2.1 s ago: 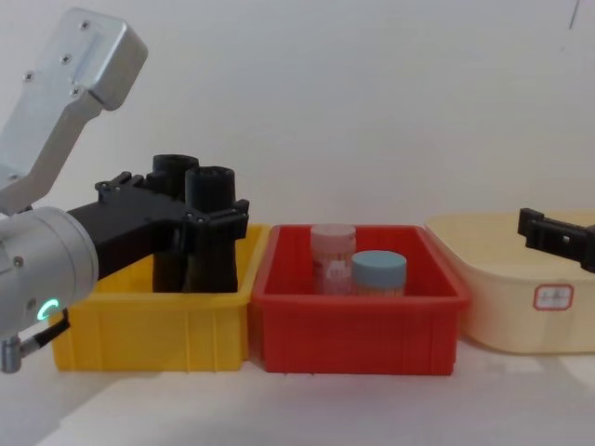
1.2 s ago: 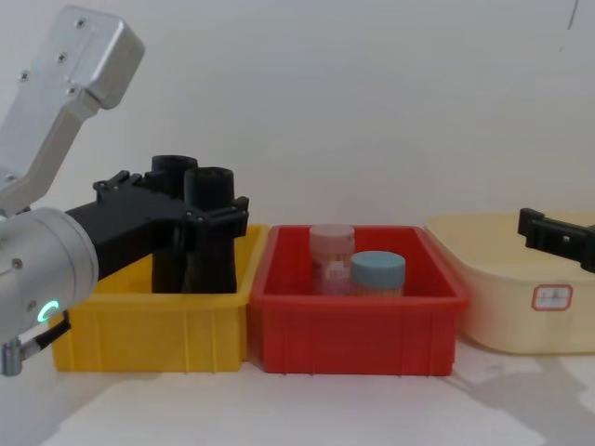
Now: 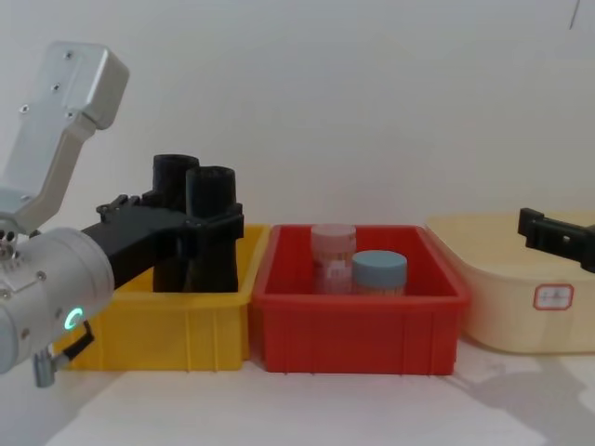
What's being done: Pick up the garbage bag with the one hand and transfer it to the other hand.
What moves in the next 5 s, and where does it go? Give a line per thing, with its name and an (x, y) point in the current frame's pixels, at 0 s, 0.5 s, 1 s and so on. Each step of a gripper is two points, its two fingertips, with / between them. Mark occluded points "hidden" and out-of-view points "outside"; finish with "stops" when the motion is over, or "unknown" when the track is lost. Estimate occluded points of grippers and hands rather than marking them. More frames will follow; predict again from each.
black garbage bag roll: (211, 246) (212, 246) (218, 244) (227, 227) (254, 165) (341, 118) (440, 113) (490, 125) (512, 125) (519, 125) (521, 125)
left gripper: (238, 220)/(153, 204) (255, 218)/(178, 204) (253, 208)/(189, 201) (253, 186)/(202, 180) (284, 121)/(238, 111) (374, 68)/(329, 59) (475, 63)/(433, 53) (524, 71)/(485, 63) (548, 67)/(509, 60) (556, 66)/(517, 59) (558, 65)/(519, 59)
right gripper: (525, 224)/(593, 199) (525, 224)/(593, 199) (525, 224)/(593, 199) (525, 224)/(593, 199) (525, 224)/(593, 199) (525, 224)/(593, 199) (525, 224)/(593, 199) (525, 224)/(593, 199) (522, 221)/(593, 198) (505, 205)/(590, 190) (478, 190)/(567, 181)

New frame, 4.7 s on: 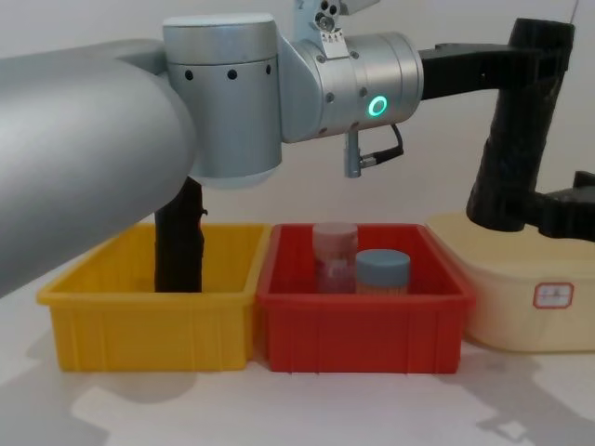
black garbage bag roll: (521, 125) (522, 125) (522, 125) (522, 123) (528, 121) (537, 119) (546, 116) hidden hidden hidden hidden
left gripper: (557, 66)/(518, 59) (559, 65)/(520, 59) (559, 65)/(520, 59) (559, 65)/(520, 59) (565, 65)/(517, 58) (575, 65)/(512, 57) (585, 64)/(508, 56) (585, 63)/(501, 55) (578, 62)/(494, 55) (572, 61)/(486, 54) (507, 73)/(419, 65)
right gripper: (491, 199)/(581, 184) (470, 185)/(557, 178) (456, 181)/(543, 176) (469, 183)/(531, 176) (480, 180)/(532, 174) (490, 175)/(542, 169) (499, 169)/(551, 164) outside outside outside outside

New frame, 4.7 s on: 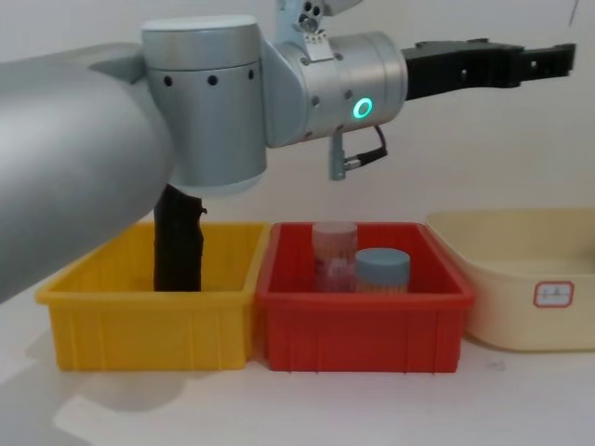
left gripper: (569, 60)/(483, 54) (466, 82)/(377, 73) (364, 104)/(270, 92) (255, 128)/(160, 117) (138, 155)/(46, 150) (72, 169)/(0, 167) (52, 171)/(0, 170) (47, 172)/(0, 171) stops
right gripper: outside outside outside (445, 182)/(518, 134) (405, 212)/(473, 172) (380, 238)/(442, 203) (367, 256)/(426, 223) (358, 271)/(417, 238) (353, 273)/(409, 242) (359, 265)/(398, 245) (356, 264)/(396, 245)

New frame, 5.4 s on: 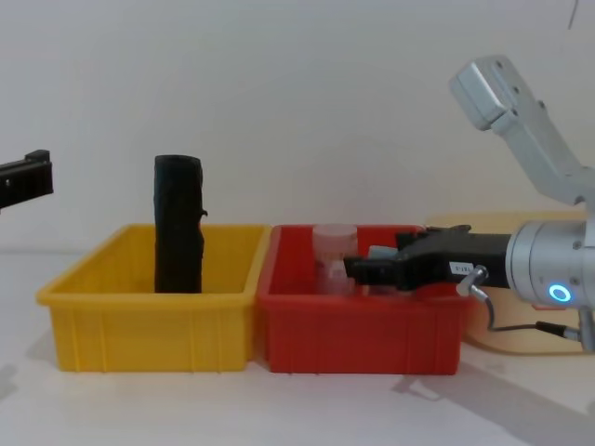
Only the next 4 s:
toothpick jar with blue lid: (390, 287) (383, 290) (381, 290) (383, 278) (384, 266) (386, 254) (448, 180) (533, 166) (527, 269)
right gripper: (350, 267)/(401, 242) (343, 262)/(403, 233) (341, 269)/(402, 240) (347, 252)/(401, 228) (352, 236)/(401, 217) (358, 219)/(401, 205) (429, 140)/(474, 131) (513, 130)/(562, 123) (529, 168)/(593, 154)

